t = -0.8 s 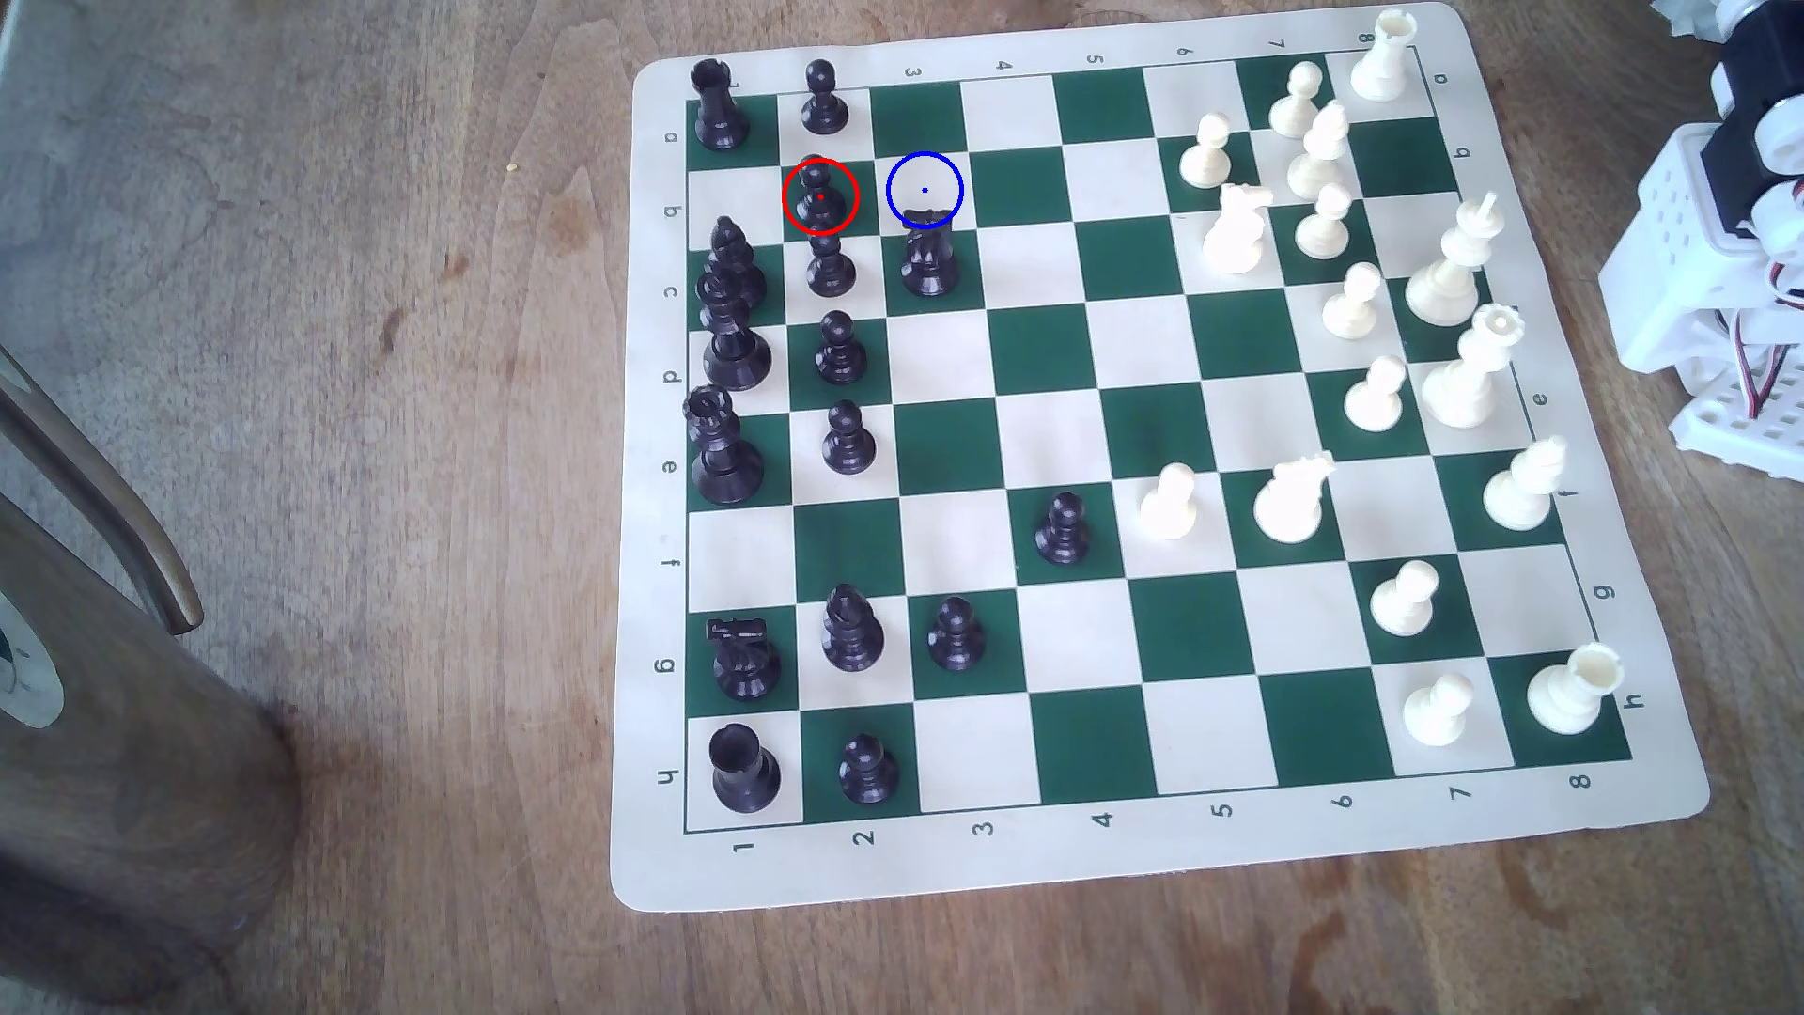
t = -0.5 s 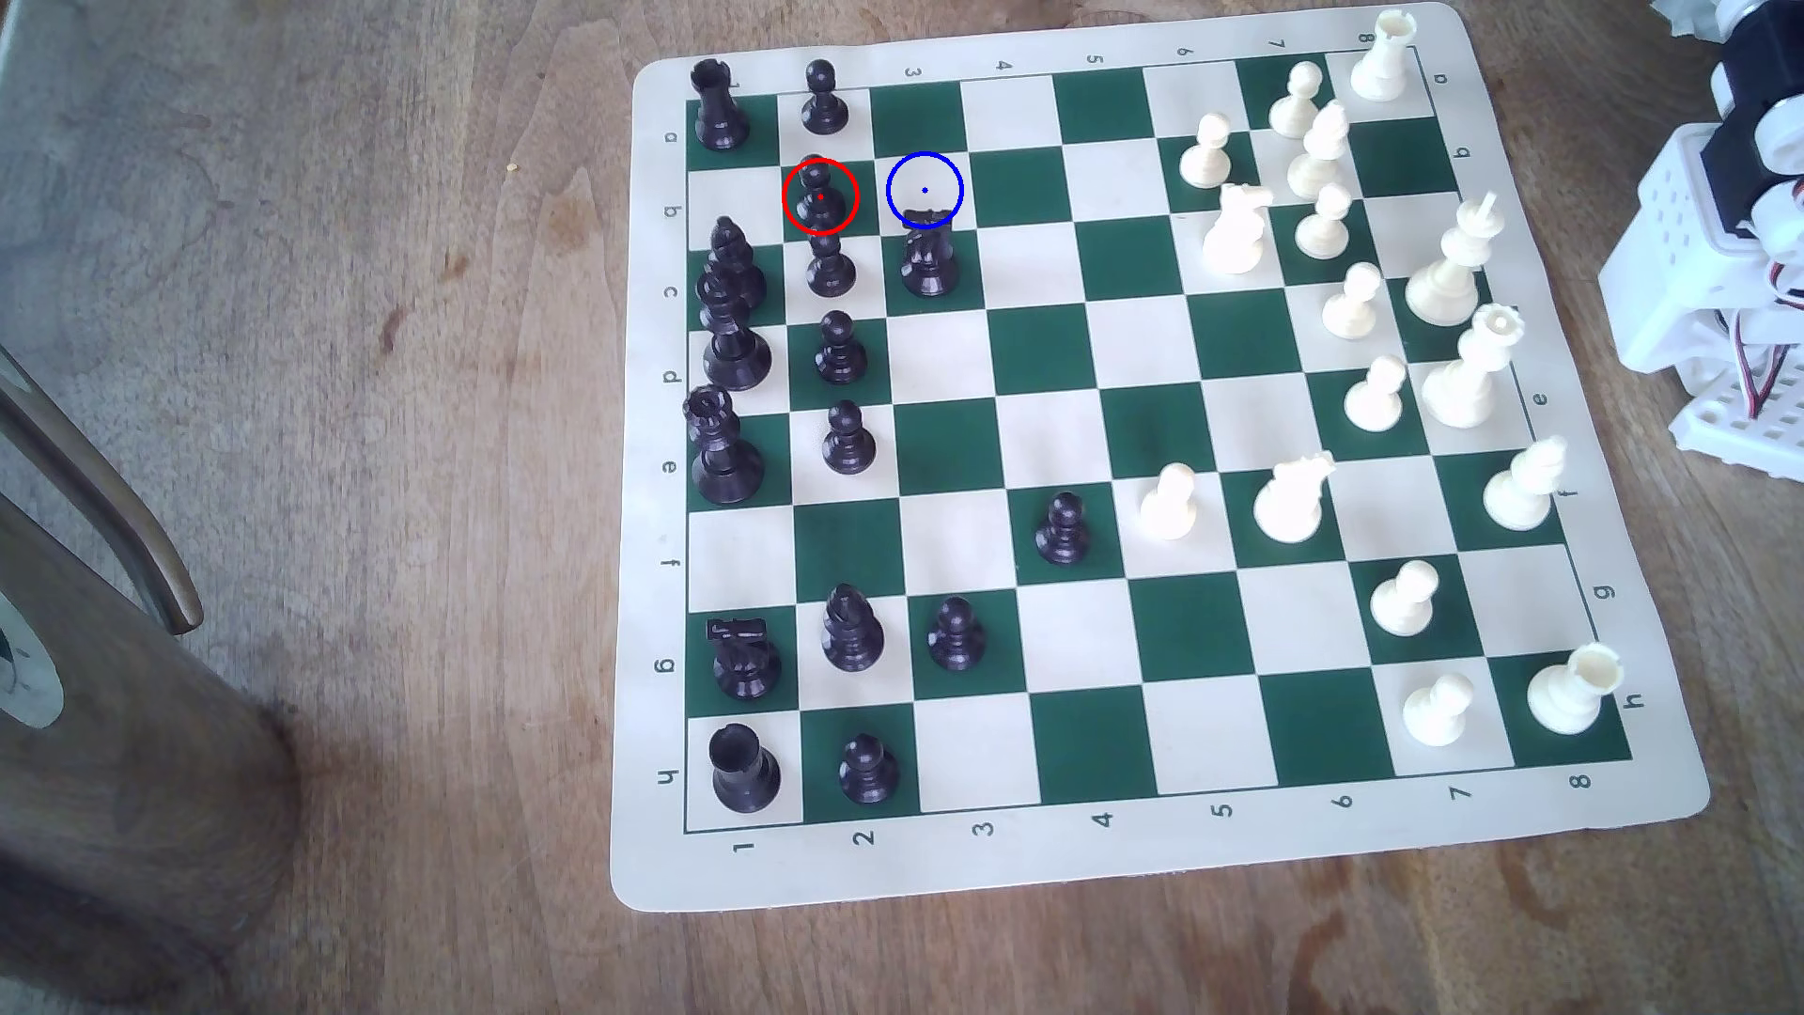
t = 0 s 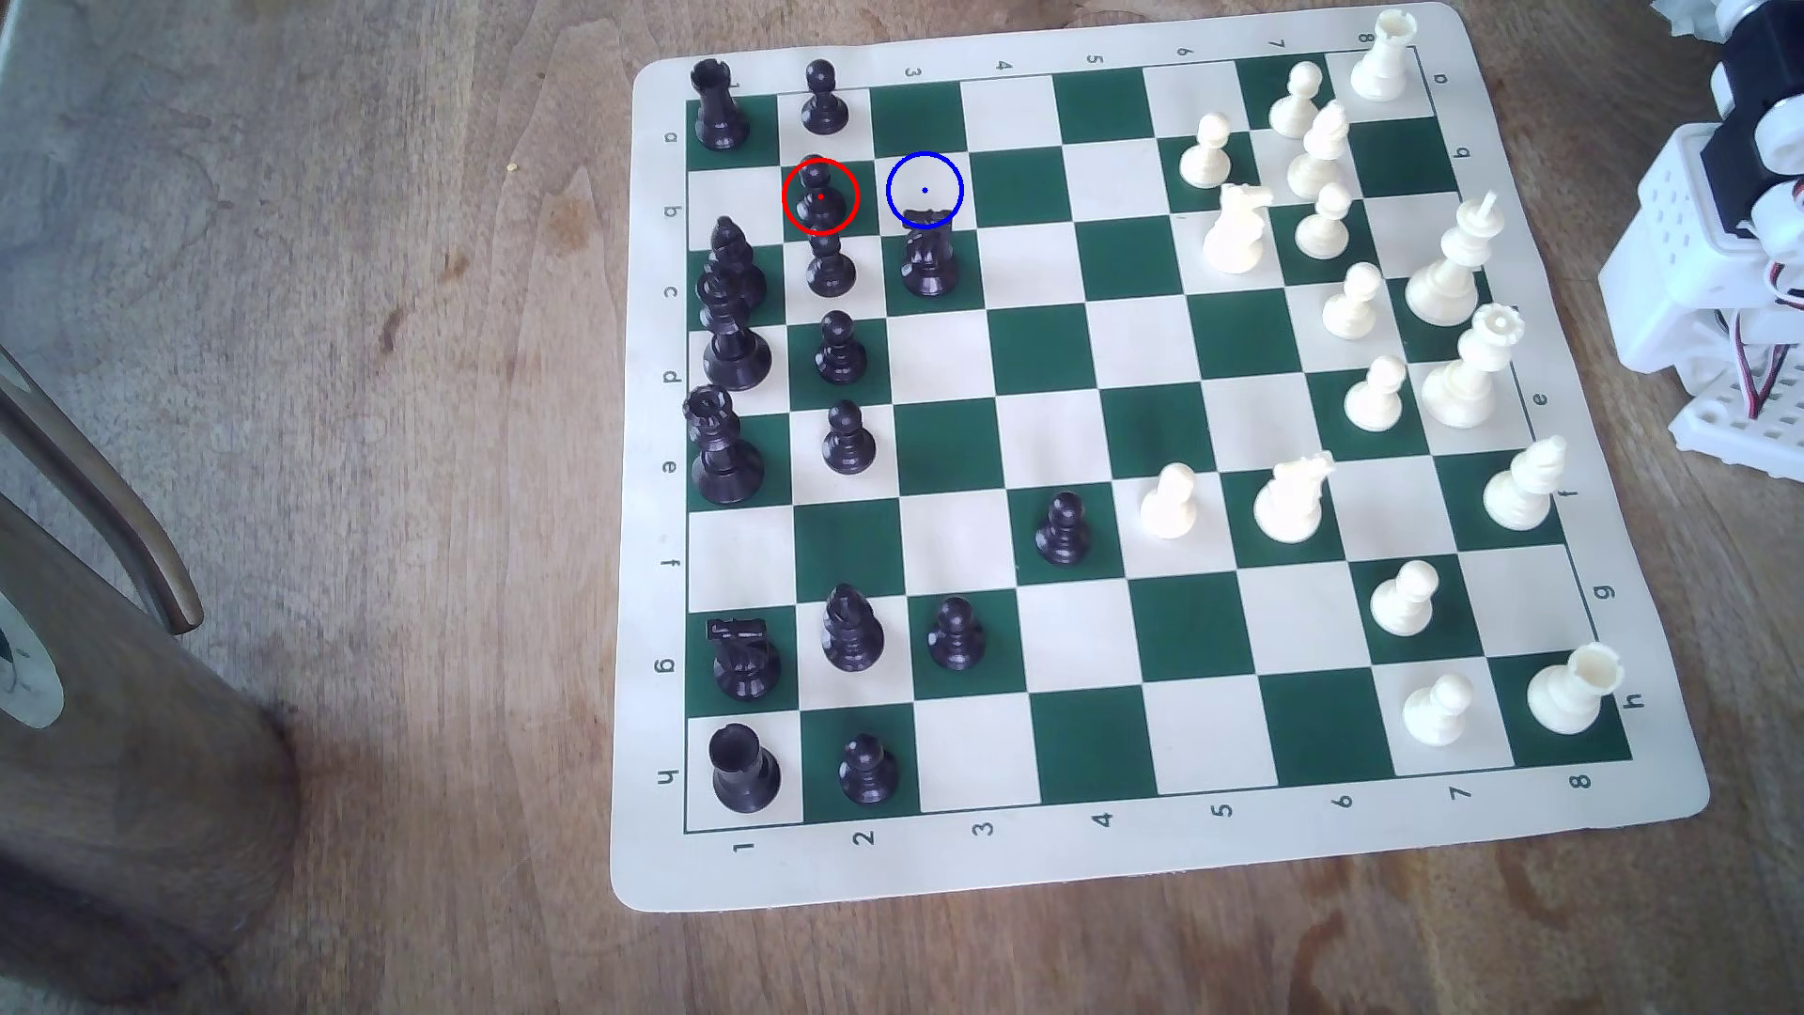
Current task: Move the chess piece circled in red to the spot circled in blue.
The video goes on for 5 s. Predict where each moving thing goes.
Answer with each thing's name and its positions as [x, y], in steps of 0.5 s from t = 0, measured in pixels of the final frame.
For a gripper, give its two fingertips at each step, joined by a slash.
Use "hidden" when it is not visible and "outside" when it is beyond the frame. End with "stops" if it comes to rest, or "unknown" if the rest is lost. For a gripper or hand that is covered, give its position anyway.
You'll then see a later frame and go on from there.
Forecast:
black pawn: [817, 195] [817, 195] [817, 195] [817, 195] [817, 195] [817, 195] [817, 195] [817, 195] [843, 187] [885, 175] [927, 164]
gripper: outside outside outside [892, 52]/[898, 41] [817, 172]/[829, 149] [801, 172]/[818, 142] [791, 188]/[806, 164] [785, 216]/[792, 207] [772, 122]/[779, 112] [907, 167]/[912, 156] [892, 181]/[897, 170]

